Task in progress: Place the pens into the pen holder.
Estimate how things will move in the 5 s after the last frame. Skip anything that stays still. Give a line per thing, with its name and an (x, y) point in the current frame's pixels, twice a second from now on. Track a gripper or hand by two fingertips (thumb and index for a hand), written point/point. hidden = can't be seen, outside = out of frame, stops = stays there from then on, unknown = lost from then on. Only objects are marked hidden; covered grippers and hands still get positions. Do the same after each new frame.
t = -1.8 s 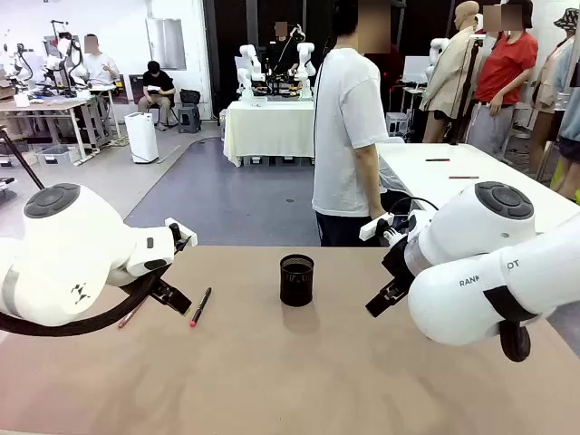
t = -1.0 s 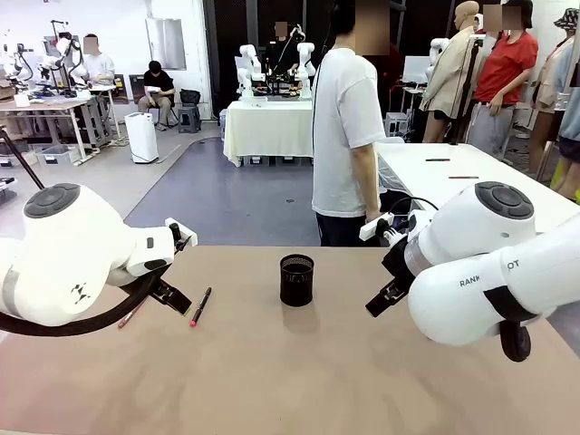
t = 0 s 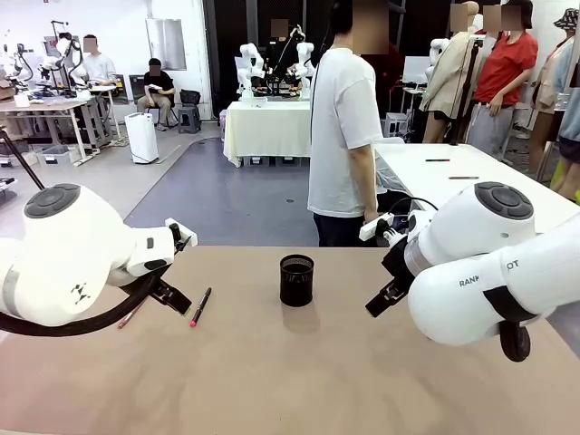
black pen with red end: (438, 160) (438, 160) (438, 160) hidden (438, 160) (438, 160) (438, 160) (438, 160) (438, 160) (438, 160) (427, 156)
hand on the left: (378, 226)/(372, 229) (377, 227)/(372, 230) (377, 227)/(372, 231) (377, 227)/(372, 231) (377, 226)/(371, 229) (377, 225)/(371, 228) (377, 224)/(371, 228) (378, 224)/(371, 227) (372, 226)/(366, 229) (360, 227)/(353, 229) (376, 199)/(371, 203)
hand on the right: outside outside outside outside outside outside outside outside (409, 153)/(417, 153) (426, 158)/(435, 160) (420, 154)/(427, 156)
robot's left gripper: (186, 312)/(157, 293) (199, 312)/(173, 292) (186, 261)/(168, 247) (156, 214)/(141, 198) (130, 189)/(116, 174) (118, 178)/(102, 165) stops
robot's right gripper: (397, 291)/(369, 312) (382, 296)/(353, 316) (382, 261)/(359, 276) (409, 201)/(392, 216) (441, 170)/(429, 180) (469, 161)/(459, 167) (471, 163)/(461, 170) (471, 163)/(461, 170) (469, 169)/(457, 175) (477, 208)/(446, 212) (465, 246)/(429, 250)

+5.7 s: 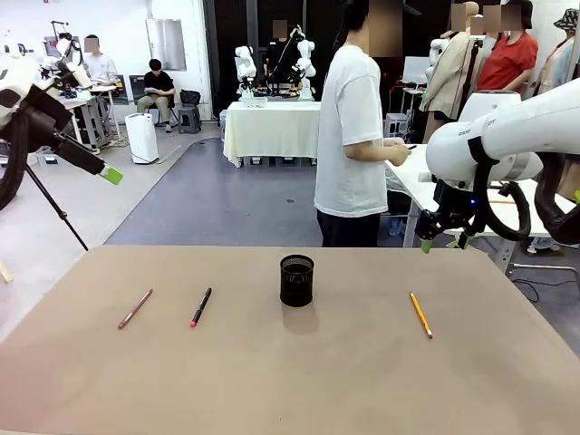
yellow pencil: (421, 315) (421, 315) (421, 315) (421, 315) (421, 315) (421, 315) (422, 315) (422, 315) (412, 302) (396, 258) (399, 235)
black pen with red end: (407, 150) hidden hidden hidden hidden (420, 153) hidden hidden (409, 134) (401, 138) (401, 139)
brown pen: hidden hidden hidden hidden hidden (420, 155) hidden hidden (409, 137) (401, 140) (401, 140)
yellow pencil: (497, 201) (497, 201) (497, 201) (497, 201) (497, 201) hidden hidden hidden (411, 137) (400, 137) (399, 136)
hand on the left: (409, 150)/(408, 156) (413, 155)/(413, 160) (418, 159)/(419, 165) (422, 161)/(424, 167) (428, 156)/(429, 161) (422, 152)/(422, 157) (412, 151)/(412, 156) (401, 149)/(401, 155) (408, 145)/(408, 150) (402, 141)/(401, 146) (401, 140)/(400, 145)
hand on the right: (401, 144)/(406, 148) outside outside outside (438, 147)/(445, 151) (415, 150)/(421, 152) outside outside (407, 132)/(412, 138) (398, 137)/(402, 141) (395, 138)/(400, 142)
robot's right gripper: (460, 249)/(425, 251) (447, 271)/(413, 271) (436, 283)/(402, 282) (429, 288)/(394, 286) (433, 297)/(396, 296) (437, 308)/(400, 307) (433, 311)/(406, 310) (423, 310)/(414, 309) (410, 302)/(407, 302) (391, 249)/(388, 249) (390, 224)/(389, 224)

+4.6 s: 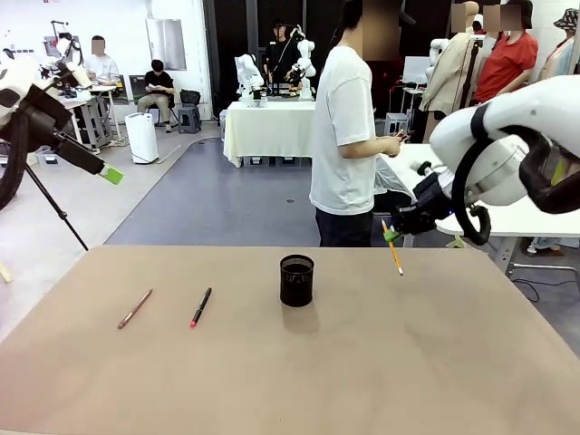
yellow pencil: (392, 248) (401, 231) (394, 222) (388, 212) (372, 199) (398, 185) (441, 177) (467, 181) stops
black pen with red end: (399, 140) (401, 139) (383, 149) (364, 160) (338, 171) (360, 184) (383, 195) (373, 198) (335, 196) (288, 222) (286, 260)
brown pen: (400, 140) (401, 140) (383, 150) (364, 160) (335, 170) (312, 196) (282, 241) (288, 268) (293, 272) stops
yellow pencil: (397, 137) (400, 136) (383, 147) (367, 158) (344, 172) (364, 183) (386, 192) (378, 196) (354, 195) (369, 204) (369, 201)
hand on the left: (400, 140)/(399, 146) (401, 140)/(401, 145) (383, 149)/(383, 155) (364, 159)/(366, 165) (331, 167)/(334, 173) (304, 185)/(305, 192) (278, 225)/(274, 232) (295, 238)/(287, 245) (329, 194)/(332, 201) (281, 211)/(276, 217) (298, 222)/(294, 230)
hand on the right: (395, 138)/(400, 141) (395, 138)/(400, 142) (381, 147)/(383, 156) (366, 157)/(366, 169) (343, 167)/(336, 179) (362, 180)/(354, 189) (384, 189)/(377, 198) (376, 194)/(368, 204) (354, 193)/(348, 202) (368, 199)/(361, 212) (368, 195)/(360, 209)
robot's right gripper: (387, 240)/(385, 239) (393, 223)/(392, 224) (395, 224)/(394, 225) (383, 204)/(383, 205) (369, 192)/(369, 193) (398, 172)/(398, 173) (441, 169)/(441, 170) (467, 173)/(467, 174) stops

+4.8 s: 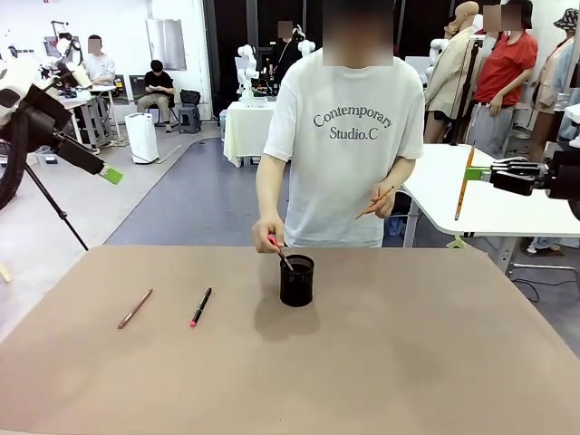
yellow pencil: (466, 181) (466, 181) (466, 181) (466, 181) (466, 181) (466, 181) (466, 181) (466, 181) (459, 182) (421, 204) (379, 221)
black pen with red end: (283, 255) (291, 269) stops
yellow pencil: (374, 203) (361, 198) (332, 195) (293, 230) (287, 252) (290, 266) stops
hand on the left: (279, 242)/(275, 249) (325, 191)/(322, 202) (324, 183)/(321, 192) (285, 212)/(283, 218) (305, 212)/(301, 218) (329, 212)/(323, 218) (301, 241)/(295, 247) outside outside outside outside
hand on the right: (374, 197)/(366, 211) (358, 193)/(351, 205) (346, 194)/(350, 205) (361, 204)/(364, 211) (375, 217)/(379, 222) (386, 229)/(391, 234) (392, 241)/(396, 247) outside outside outside outside
robot's right gripper: (464, 173)/(464, 174) (464, 173)/(464, 174) (464, 173)/(464, 174) (464, 173)/(464, 174) (464, 173)/(464, 174) (464, 173)/(464, 174) (464, 173)/(464, 174) (464, 173)/(464, 174) (460, 173)/(461, 174) (421, 197)/(421, 198) (376, 214)/(376, 215)

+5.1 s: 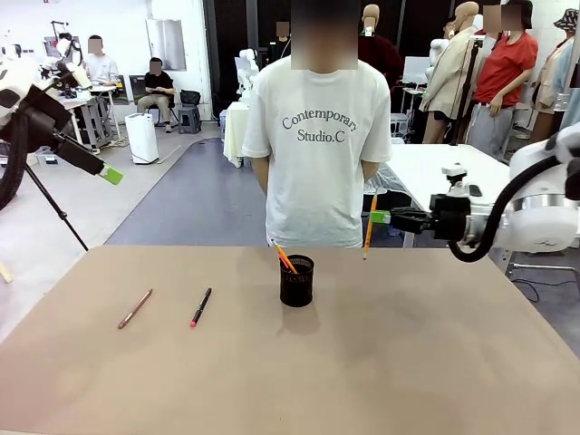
yellow pencil: (371, 224) (359, 227) (357, 225) (335, 217) (313, 224) (304, 242) (302, 253) (296, 259) (290, 266) stops
robot's right gripper: (368, 217)/(369, 217) (358, 219)/(358, 219) (356, 218)/(356, 218) (332, 207)/(332, 207) (307, 217)/(308, 217) (300, 237)/(301, 237) (300, 248)/(301, 249) (298, 245)/(302, 250) (303, 235)/(311, 245) stops

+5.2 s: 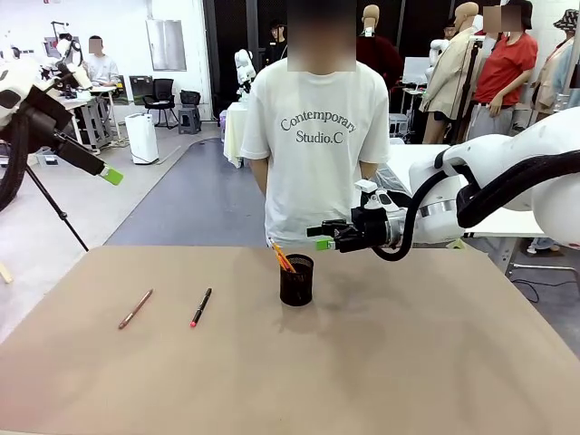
robot's left gripper: (118, 179)/(102, 166) (118, 179)/(102, 166) (118, 179)/(102, 166) (118, 179)/(102, 166) (118, 179)/(102, 166) (118, 179)/(102, 166) (118, 179)/(102, 166) (110, 191)/(91, 173) (118, 229)/(93, 209) (120, 228)/(95, 209) (119, 263)/(84, 246)
robot's right gripper: (305, 234)/(314, 244) (339, 219)/(348, 226) (384, 181)/(392, 193) (405, 181)/(411, 191) stops

